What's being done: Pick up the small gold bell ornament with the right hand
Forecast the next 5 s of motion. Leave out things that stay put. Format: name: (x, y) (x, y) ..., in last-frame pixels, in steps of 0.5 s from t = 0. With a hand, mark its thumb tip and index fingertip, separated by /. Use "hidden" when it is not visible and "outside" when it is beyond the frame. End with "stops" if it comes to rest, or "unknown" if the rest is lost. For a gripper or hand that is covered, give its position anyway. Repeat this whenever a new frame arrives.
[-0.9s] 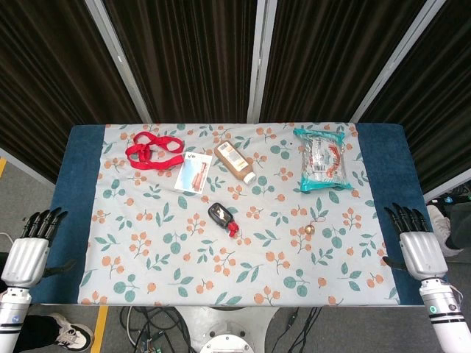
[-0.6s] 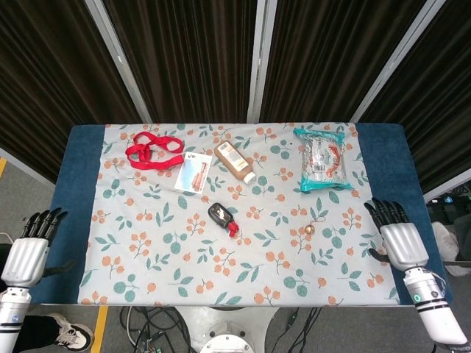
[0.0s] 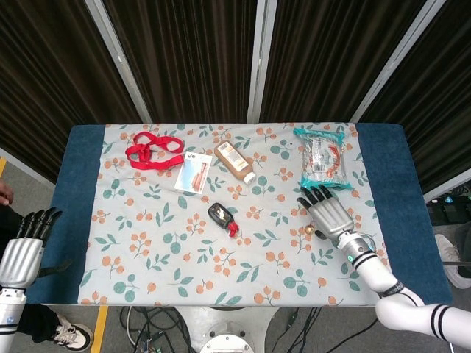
small gold bell ornament: (310, 229) (310, 229) (310, 229) (309, 229) (309, 229) (309, 229) (308, 229) (308, 229) (307, 227) (306, 212) (311, 202)
right robot hand: (316, 232)/(298, 199) (309, 227)/(297, 208) (310, 228)/(301, 215) (311, 228)/(305, 220) (311, 228)/(307, 223) (311, 228)/(308, 224) (311, 227)/(309, 225) (311, 227)/(309, 225) (311, 226)/(309, 224) (310, 214)/(309, 211) (316, 205)/(315, 202)

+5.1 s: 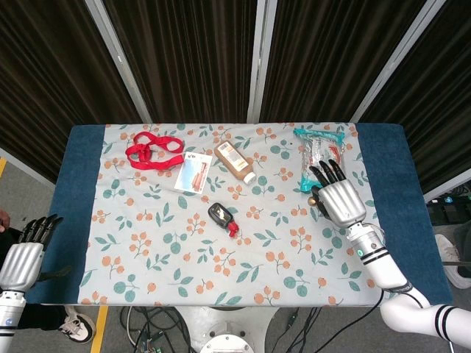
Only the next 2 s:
small gold bell ornament: (312, 201) (310, 218) (310, 225) stops
right robot hand: (318, 204)/(316, 201) (315, 218)/(313, 215) (314, 225)/(312, 222) (315, 228)/(312, 225) (323, 229)/(312, 205)

